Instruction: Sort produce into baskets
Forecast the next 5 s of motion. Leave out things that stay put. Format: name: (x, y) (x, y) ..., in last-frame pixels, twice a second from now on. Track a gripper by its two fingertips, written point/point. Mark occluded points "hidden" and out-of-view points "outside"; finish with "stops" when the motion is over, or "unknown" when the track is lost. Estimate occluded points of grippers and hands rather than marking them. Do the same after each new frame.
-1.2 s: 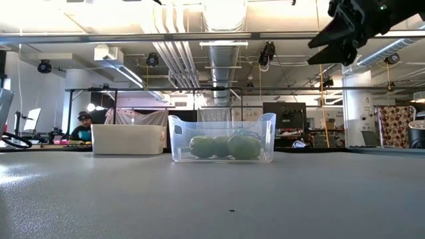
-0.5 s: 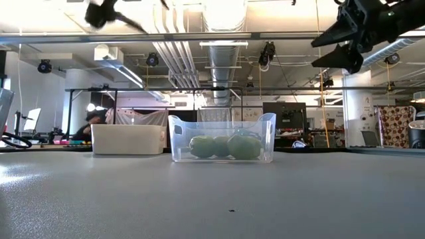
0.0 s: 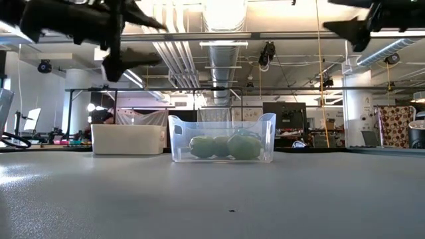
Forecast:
robot's left gripper: (162, 60)/(168, 33) (147, 63)/(140, 38) (119, 63)/(110, 43) (113, 66)/(103, 49) (115, 76)/(105, 62) (116, 81)/(106, 68) stops
robot's right gripper: (323, 5)/(318, 28) (332, 19)/(331, 36) (338, 15)/(329, 31) (331, 50)/(323, 65) (330, 74)/(323, 87) stops

